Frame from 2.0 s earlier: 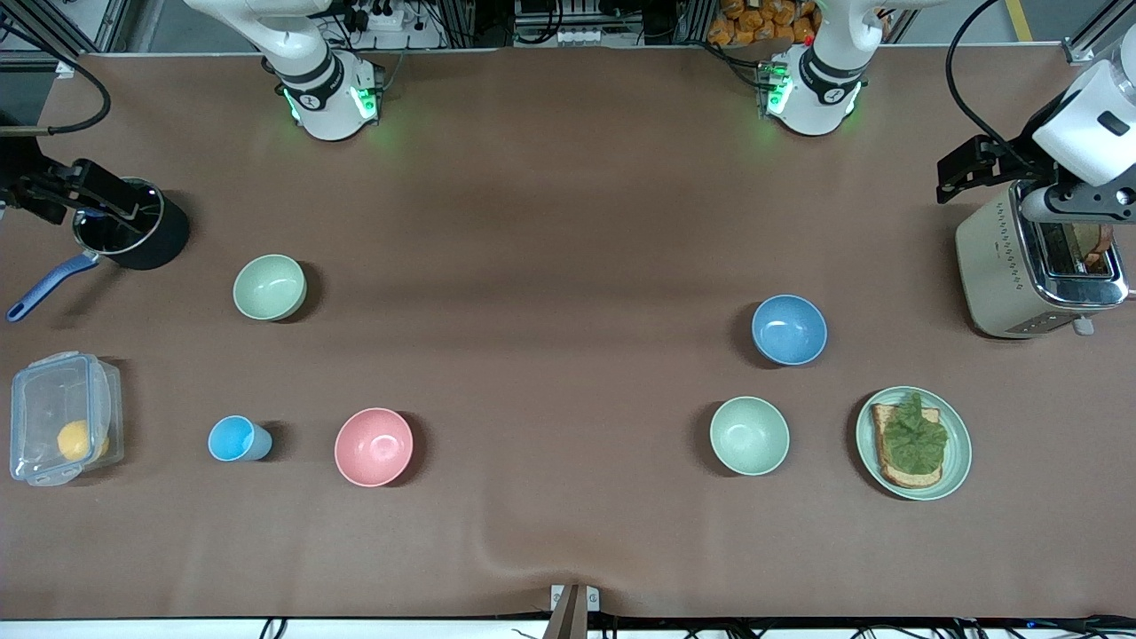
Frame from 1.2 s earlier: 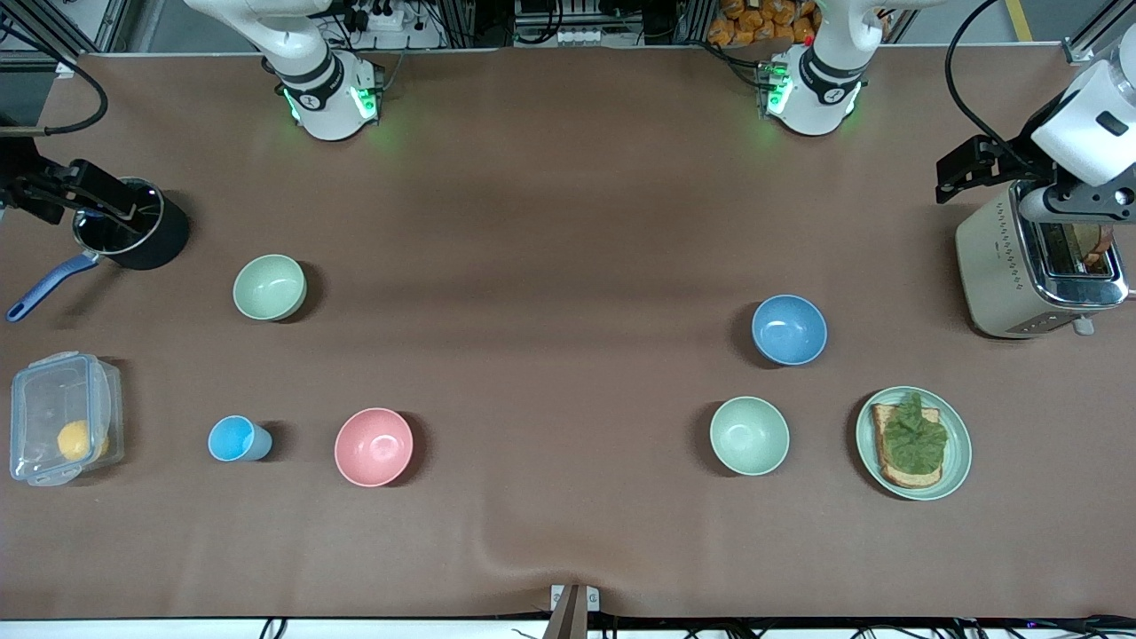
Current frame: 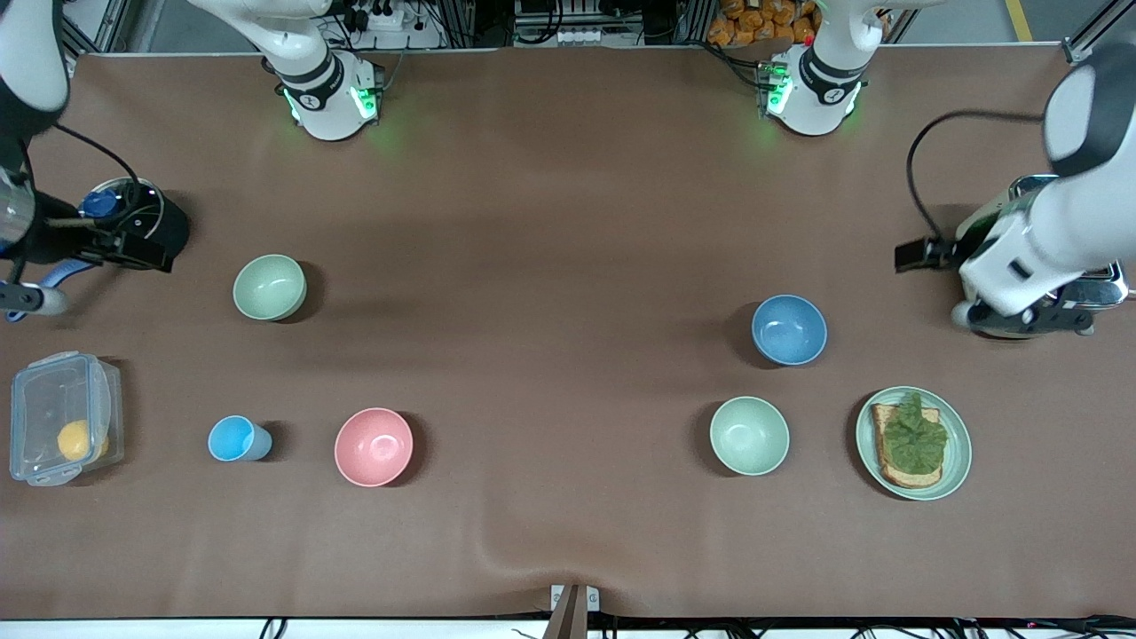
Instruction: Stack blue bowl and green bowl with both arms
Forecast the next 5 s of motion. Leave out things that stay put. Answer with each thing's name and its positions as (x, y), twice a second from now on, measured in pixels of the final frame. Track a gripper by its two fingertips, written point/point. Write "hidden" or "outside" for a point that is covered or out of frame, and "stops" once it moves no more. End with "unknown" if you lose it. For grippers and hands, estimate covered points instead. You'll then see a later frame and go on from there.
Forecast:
green bowl: (270, 288) (270, 288) (270, 288) (270, 288) (270, 289) (270, 291) (278, 293) (327, 293) (376, 293) (447, 297) (524, 301)
blue bowl: (788, 330) (788, 330) (788, 330) (788, 330) (789, 334) (789, 339) (784, 341) (750, 333) (715, 324) (712, 322) (722, 327)
robot's left gripper: (900, 267)/(966, 269) (855, 316)/(910, 317) (819, 334)/(869, 335) (795, 342)/(842, 342) (795, 341)/(829, 340) (812, 340)/(817, 340) (818, 344)/(821, 344) (771, 333)/(774, 333) (738, 319)/(742, 319) (738, 318)/(741, 318) (748, 322)/(751, 321)
robot's right gripper: (105, 259)/(168, 265) (151, 273)/(205, 274) (203, 272)/(251, 274) (221, 284)/(264, 286) (214, 293)/(250, 294) (235, 295)/(238, 296) (237, 288)/(239, 288) (239, 286)/(240, 286) (333, 279)/(335, 280) (419, 279)/(421, 280) (505, 278)/(506, 279)

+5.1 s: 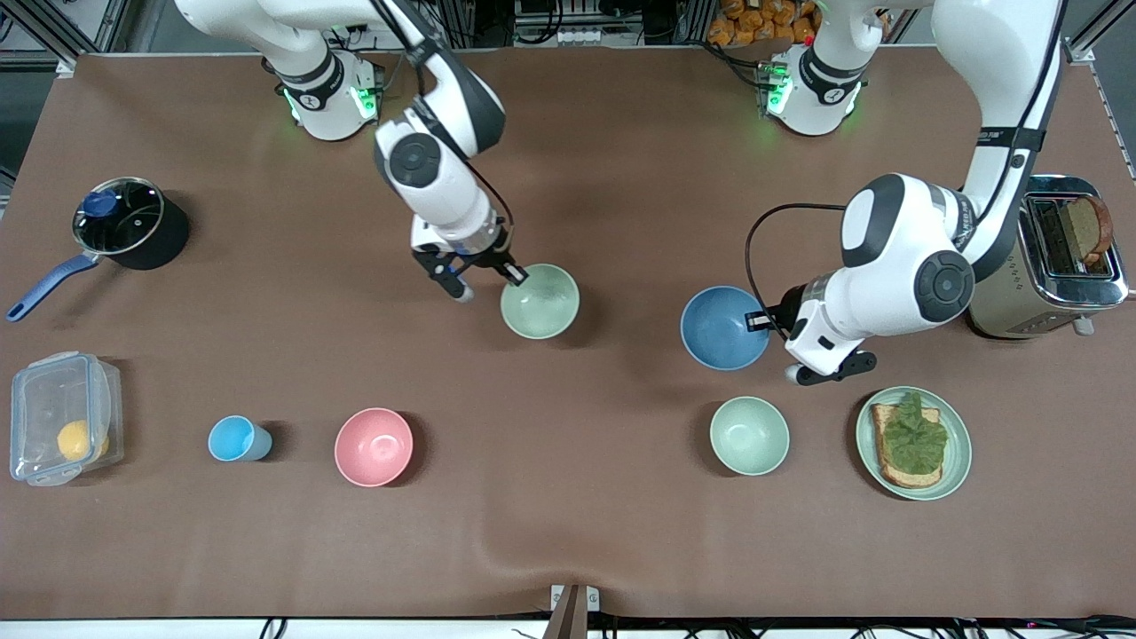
blue bowl: (724, 328) (728, 328) (717, 331) (681, 322) (628, 305) (608, 301) (580, 293) (568, 297) (561, 305) stops
robot's left gripper: (751, 323)/(755, 322) (753, 323)/(757, 322) (750, 324)/(754, 323) (708, 318)/(711, 317) (643, 300)/(647, 299) (635, 298)/(638, 298) (607, 291)/(611, 291) (596, 294)/(599, 294) (589, 300)/(591, 300) (575, 307)/(607, 303) (602, 322)/(652, 316)
robot's right gripper: (516, 280)/(517, 281) (538, 285)/(540, 286) (522, 282)/(540, 303) (480, 289)/(499, 331) (494, 303)/(508, 344) (505, 306)/(518, 346) stops

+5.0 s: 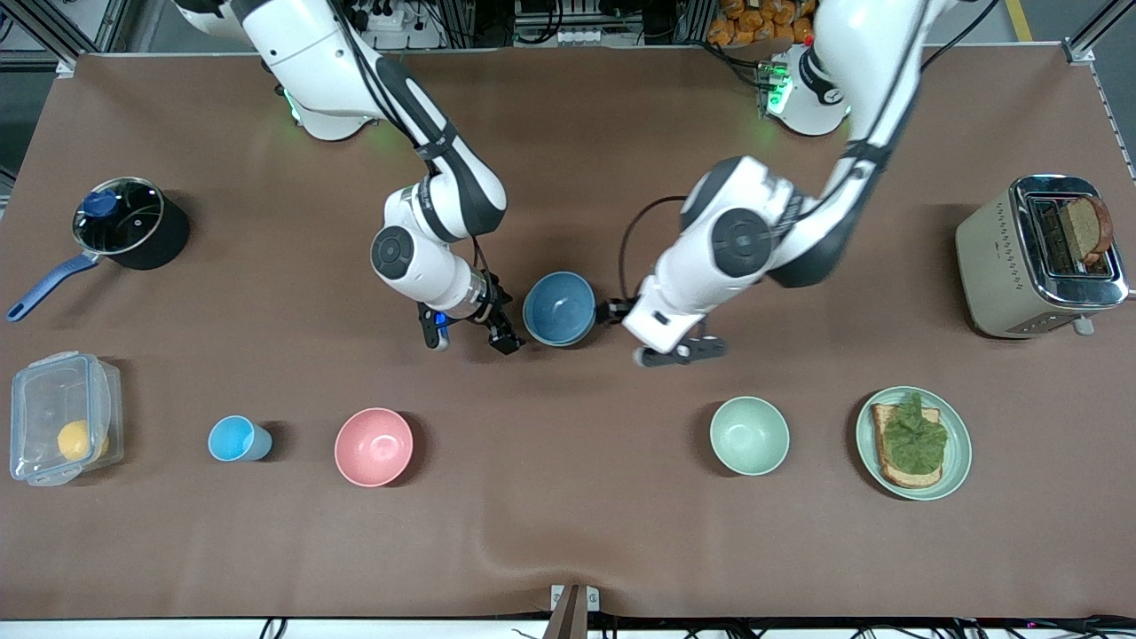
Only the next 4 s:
robot's left gripper: (606, 323)/(657, 317) (734, 362)/(791, 347) (845, 331)/(911, 320) (916, 271)/(987, 260) (933, 247)/(1006, 242) (950, 240)/(1025, 235) (954, 226)/(1031, 223) stops
robot's right gripper: (508, 303)/(520, 343) (429, 284)/(451, 325) (339, 268)/(374, 304) (242, 271)/(285, 294) (159, 273)/(210, 286) (85, 232)/(150, 239) (33, 210)/(109, 216) (40, 212)/(117, 217) (51, 214)/(127, 217)

